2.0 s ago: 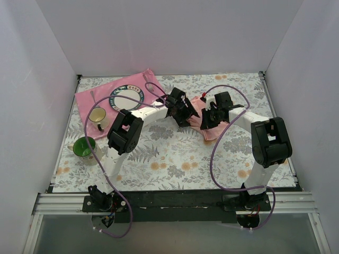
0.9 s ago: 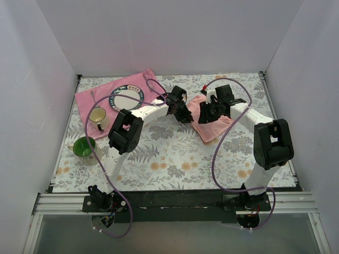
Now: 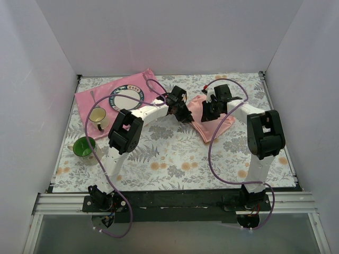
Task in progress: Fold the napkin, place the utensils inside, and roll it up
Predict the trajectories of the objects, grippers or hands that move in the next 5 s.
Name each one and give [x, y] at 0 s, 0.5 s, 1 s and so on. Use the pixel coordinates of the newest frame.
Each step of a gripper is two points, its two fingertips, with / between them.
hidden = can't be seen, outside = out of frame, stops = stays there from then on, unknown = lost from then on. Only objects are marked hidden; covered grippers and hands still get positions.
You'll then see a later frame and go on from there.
robot's left gripper: [192, 122]/[194, 120] [192, 122]/[194, 120] [196, 119]/[197, 118] [197, 120]/[199, 119] [198, 121]/[200, 120] [199, 121]/[200, 120] [199, 121]/[200, 120] [199, 121]/[200, 120] [199, 121]/[200, 120] [198, 120]/[203, 117] [188, 113]/[193, 109]
robot's right gripper: [202, 121]/[202, 121] [201, 124]/[201, 124] [199, 124]/[199, 124] [198, 125]/[198, 125] [204, 126]/[205, 126] [194, 132]/[195, 132] [198, 137]/[199, 137] [206, 136]/[207, 136] [209, 136]/[210, 136] stops

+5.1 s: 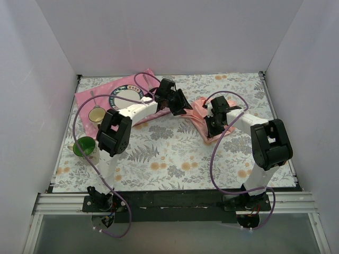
robot's left gripper: [186, 113]/[192, 109] [176, 119]/[188, 112] [182, 118]/[190, 112] [190, 111]/[193, 108] [193, 115]/[197, 111] [195, 112]/[200, 108] [195, 111]/[200, 106] [197, 107]/[202, 102] [196, 112]/[200, 107] stops
robot's right gripper: [209, 136]/[210, 136] [209, 137]/[209, 137] [209, 137]/[209, 137] [209, 137]/[209, 137] [209, 137]/[209, 137] [209, 137]/[209, 137] [209, 136]/[209, 136] [209, 136]/[209, 136] [209, 136]/[211, 135] [206, 119]/[214, 116] [194, 127]/[201, 122]

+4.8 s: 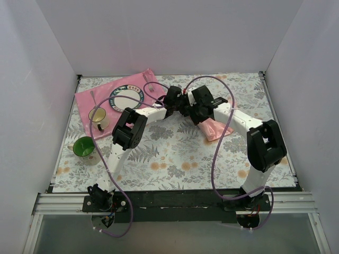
salmon-pink cloth napkin: [215, 117] [215, 117] [214, 117] [209, 121] [203, 126] [204, 129] [205, 130] [207, 132] [207, 133] [204, 135] [200, 137]
robot's left gripper: [195, 112]/[200, 108] [195, 113]/[200, 108] [194, 113]/[200, 107] [184, 104]/[192, 96] [179, 122]/[189, 116] [179, 134]/[188, 126] [184, 132]/[189, 127] [185, 131]/[187, 129] [185, 132]/[186, 131] [182, 137]/[184, 136] [180, 141]/[182, 139]
robot's right gripper: [195, 121]/[202, 117] [197, 129]/[205, 123] [203, 127]/[204, 127] [198, 130]/[199, 129] [191, 137]/[192, 137] [191, 140]/[191, 140] [191, 140]/[192, 140] [190, 140]/[192, 140] [192, 142]/[201, 137] [185, 147]/[193, 142] [185, 148]/[187, 147]

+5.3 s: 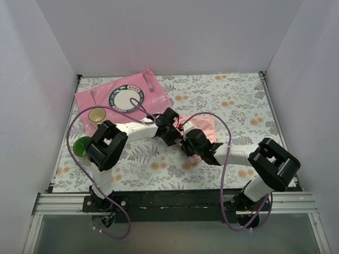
salmon-pink cloth napkin: [197, 137] [192, 135] [192, 136] [193, 136] [193, 138] [192, 137] [191, 137] stops
robot's left gripper: [175, 143]/[180, 139] [165, 141]/[178, 132] [178, 137]/[182, 135] [180, 138]/[181, 137] [179, 139]/[180, 138] [179, 139]/[180, 139] [178, 140]/[179, 139] [177, 140]/[177, 139] [168, 131]/[176, 127] [164, 144]/[176, 137] [172, 138]/[174, 137]
robot's right gripper: [183, 147]/[184, 147] [180, 146]/[181, 146] [182, 147]/[182, 147] [184, 148]/[184, 148] [188, 141]/[194, 137] [183, 156]/[192, 142] [182, 153]/[187, 145] [182, 150]/[182, 149] stops

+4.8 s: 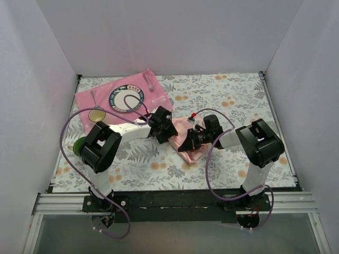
robot's left gripper: [169, 140]/[177, 135] [174, 139]/[176, 138] [173, 139]/[175, 138] [173, 140]/[175, 138] [173, 140]/[176, 139] [173, 141]/[175, 139] [167, 142]/[174, 139] [153, 138]/[167, 131] [163, 147]/[176, 141] [168, 142]/[173, 139] [170, 141]/[175, 138]
robot's right gripper: [179, 150]/[179, 150] [182, 149]/[184, 148] [183, 137]/[196, 127] [182, 145]/[191, 136] [176, 158]/[184, 149] [180, 151]/[181, 150] [180, 151]/[180, 150] [178, 151]/[178, 151] [178, 151]/[178, 151] [179, 153]/[179, 153] [178, 151]/[182, 149]

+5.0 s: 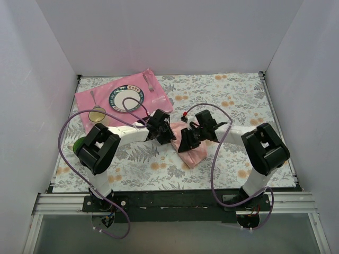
robot's left gripper: [170, 141]/[175, 138] [171, 142]/[175, 140] [170, 142]/[174, 140] [161, 144]/[173, 139] [163, 145]/[177, 138] [168, 141]/[173, 139] [169, 140]/[172, 139] [167, 140]/[170, 138] [167, 140]/[170, 138] [163, 142]/[176, 136] [166, 143]/[177, 138]
robot's right gripper: [178, 151]/[182, 149] [175, 157]/[184, 147] [177, 154]/[181, 150] [178, 152]/[180, 150] [177, 151]/[179, 150] [180, 152]/[181, 152] [179, 150]/[186, 147] [172, 153]/[182, 145] [175, 152]/[178, 150] [180, 148]/[181, 148] [180, 150]/[180, 150]

